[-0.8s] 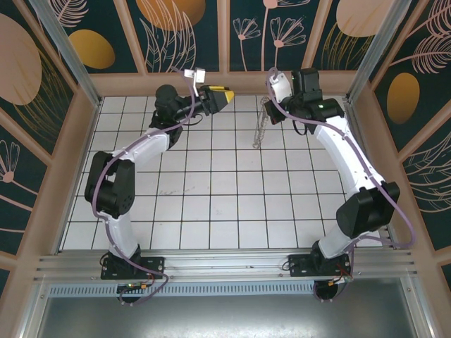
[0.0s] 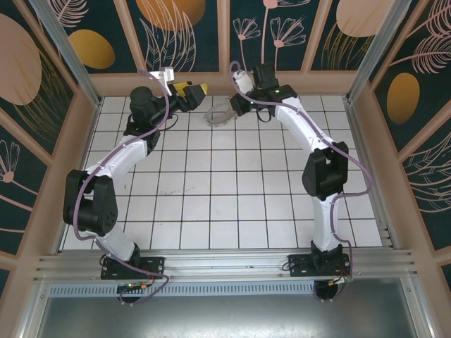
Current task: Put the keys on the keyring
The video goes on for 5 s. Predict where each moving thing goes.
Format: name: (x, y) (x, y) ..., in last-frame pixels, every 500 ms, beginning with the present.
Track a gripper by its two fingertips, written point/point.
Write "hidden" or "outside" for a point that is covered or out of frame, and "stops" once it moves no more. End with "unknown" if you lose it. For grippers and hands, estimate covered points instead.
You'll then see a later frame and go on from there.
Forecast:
metal keyring holder with red-tagged key: (223, 113) (210, 136) (209, 144) (209, 156) (206, 160) stops
robot's left gripper: (190, 83)/(204, 85) (189, 84)/(202, 85) (190, 84)/(203, 84) (191, 84)/(203, 84) (192, 85)/(204, 85) (193, 85)/(205, 85) (187, 82)/(200, 85) (146, 116)/(171, 118) (121, 158)/(148, 154) (118, 160)/(144, 156) (119, 151)/(145, 148)
robot's right gripper: (232, 103)/(232, 103) (224, 143)/(224, 143) (220, 152)/(220, 152) (219, 171)/(219, 171) (215, 182)/(216, 182) (207, 188)/(215, 185) (232, 152)/(250, 148) (294, 119)/(316, 124) (304, 139)/(327, 144) (308, 152)/(332, 157) (302, 152)/(326, 154)

